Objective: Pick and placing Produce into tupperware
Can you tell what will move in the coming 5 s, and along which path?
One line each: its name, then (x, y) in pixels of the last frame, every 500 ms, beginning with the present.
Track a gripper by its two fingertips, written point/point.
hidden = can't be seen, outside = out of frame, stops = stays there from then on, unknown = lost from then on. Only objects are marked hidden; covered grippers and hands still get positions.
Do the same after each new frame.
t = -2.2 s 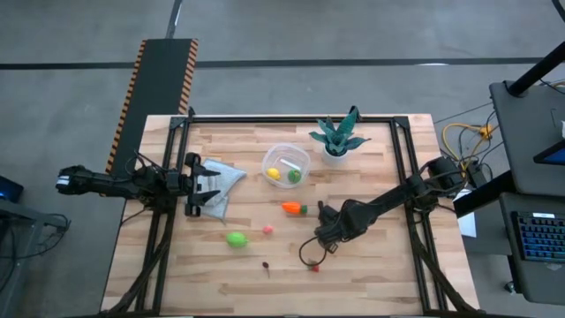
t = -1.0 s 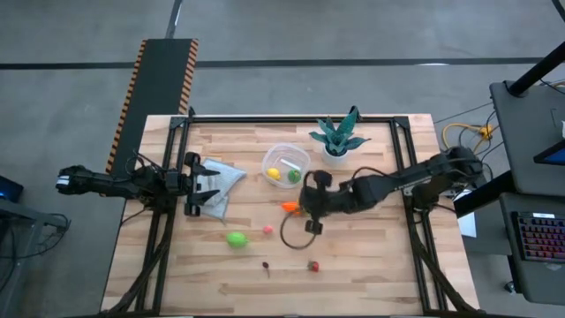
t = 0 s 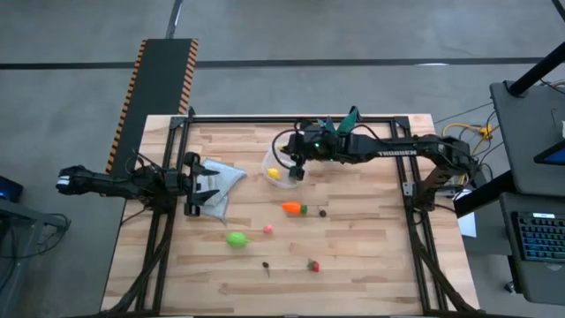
yellow toy banana: (285, 149) hidden hidden hidden hidden (277, 165) stops
robot's right gripper: (281, 149)/(281, 149) (273, 149)/(273, 149) (274, 159)/(274, 159) (276, 160)/(276, 160) (275, 162)/(275, 161) (273, 162)/(274, 155) (292, 167)/(292, 159) (332, 182)/(334, 174) (331, 202)/(335, 193) (326, 208)/(330, 199) (321, 214)/(325, 205)

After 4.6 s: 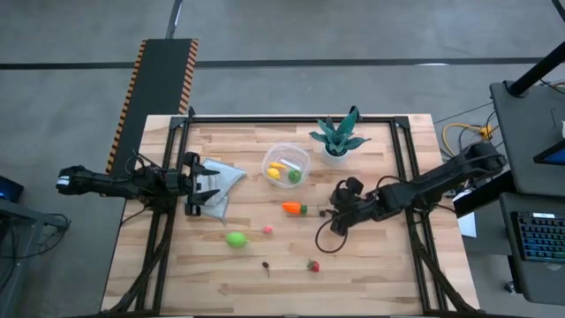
yellow toy banana: (277, 165) (277, 165) (277, 165) (277, 165) (277, 165) (277, 165) (277, 165) hidden hidden hidden (282, 153)
dark toy cherry: (322, 213) (322, 213) hidden hidden hidden hidden hidden hidden hidden hidden (275, 156)
robot's right gripper: (326, 209)/(330, 199) (321, 216)/(325, 207) (320, 217)/(324, 208) (319, 215)/(323, 207) (320, 213)/(322, 209) (304, 201)/(305, 196) (284, 166)/(286, 162) (277, 166)/(278, 161) (275, 165)/(276, 161) (275, 165)/(277, 157) (288, 171)/(288, 163)

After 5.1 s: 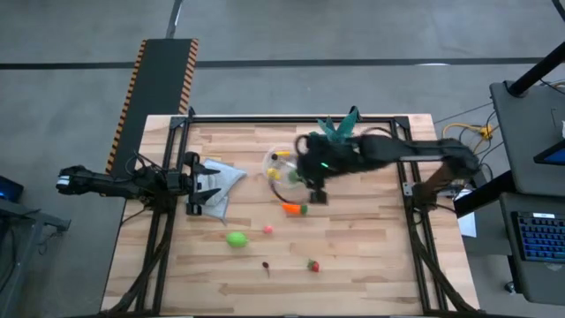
robot's right gripper: (296, 178)/(296, 169) (329, 217)/(328, 208) (321, 245)/(321, 237) (311, 254)/(312, 248) (309, 262)/(311, 256) (308, 265)/(310, 256) (309, 263)/(312, 253) (309, 262)/(312, 251) (308, 262)/(311, 252) (309, 258)/(310, 254) (310, 256)/(310, 256)

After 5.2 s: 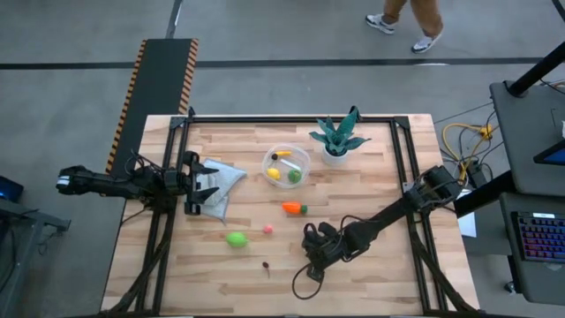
robot's right gripper: (306, 255)/(306, 255) (289, 236)/(289, 236) (269, 199)/(269, 199) (267, 160)/(267, 160) (263, 154)/(263, 154) (268, 154)/(268, 154) (268, 157)/(270, 153) (263, 166)/(264, 160) (290, 202)/(289, 193) (294, 220)/(291, 203) (295, 217)/(293, 202)

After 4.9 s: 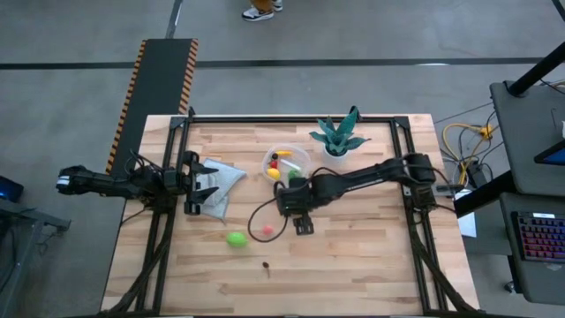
orange toy carrot: hidden (294, 208) (294, 208) (293, 208) (289, 207) (270, 187) (269, 154) (276, 148) (281, 153) (282, 154) (285, 156)
robot's right gripper: (294, 218)/(292, 203) (295, 213)/(294, 199) (294, 214)/(293, 202) (293, 213)/(293, 204) (289, 214)/(290, 205) (267, 203)/(267, 194) (268, 160)/(270, 151) (275, 153)/(278, 145) (280, 158)/(282, 150) stops

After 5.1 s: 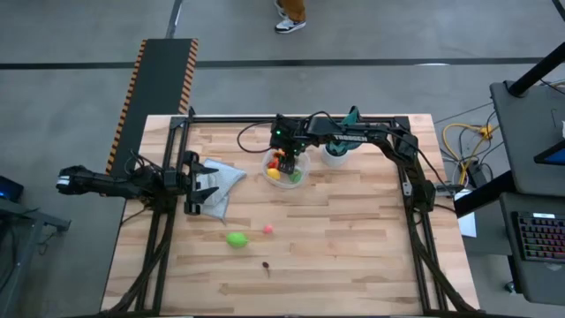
robot's right gripper: (280, 160)/(282, 151) (272, 163)/(275, 152) (266, 214)/(264, 203) (265, 233)/(262, 222) (267, 237)/(263, 225) (268, 237)/(265, 226) (270, 232)/(269, 228) (270, 219)/(270, 217) (265, 180)/(265, 178) (270, 164)/(270, 161) (274, 162)/(275, 159)

